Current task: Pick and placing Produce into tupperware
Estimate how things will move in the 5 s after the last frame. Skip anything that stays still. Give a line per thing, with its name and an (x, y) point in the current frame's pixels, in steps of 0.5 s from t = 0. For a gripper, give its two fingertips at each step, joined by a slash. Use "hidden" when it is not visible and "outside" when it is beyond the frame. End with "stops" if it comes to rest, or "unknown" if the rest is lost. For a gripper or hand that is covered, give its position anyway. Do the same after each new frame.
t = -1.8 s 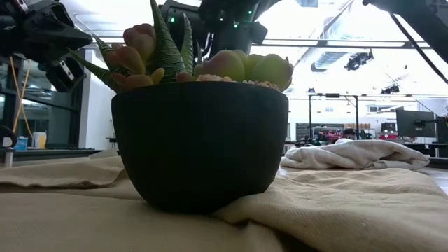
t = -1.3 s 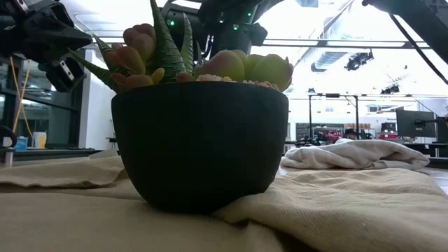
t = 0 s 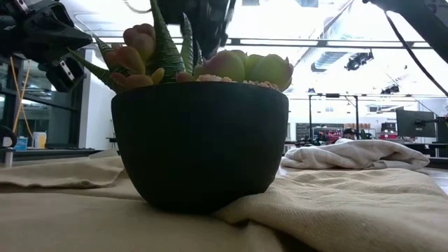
small orange produce piece: hidden (199, 41) (246, 64) (292, 88) hidden hidden hidden hidden hidden hidden hidden
robot's right gripper: (189, 85)/(189, 86) (207, 43)/(207, 46) (242, 52)/(242, 54) (294, 87)/(295, 89) (300, 97)/(300, 98) (282, 105)/(283, 107) (257, 113)/(258, 114) (257, 127)/(258, 127) (257, 130)/(258, 130) (255, 133)/(256, 133) (254, 132)/(255, 133)

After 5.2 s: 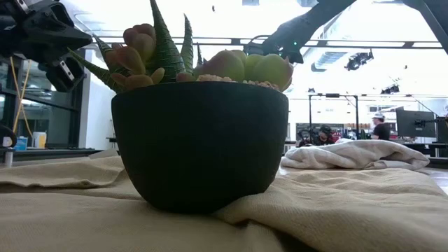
robot's right gripper: (253, 131)/(255, 133) (246, 94)/(249, 97) (271, 40)/(271, 40) (303, 6)/(303, 6) (330, 7)/(330, 8) (342, 15)/(342, 15) (348, 37)/(348, 37) (348, 50)/(348, 50) (350, 66)/(350, 66) (345, 76)/(345, 76) (347, 79)/(347, 79)

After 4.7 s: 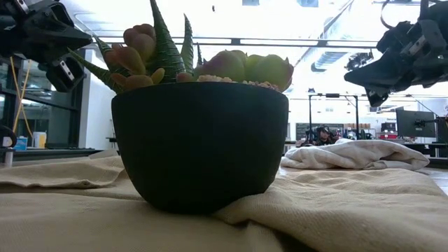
robot's left gripper: (93, 28)/(93, 28) (93, 28)/(93, 28) (93, 28)/(93, 28) (73, 44)/(73, 44) (108, 27)/(108, 27) (120, 39)/(120, 39) (114, 44)/(114, 44) stops

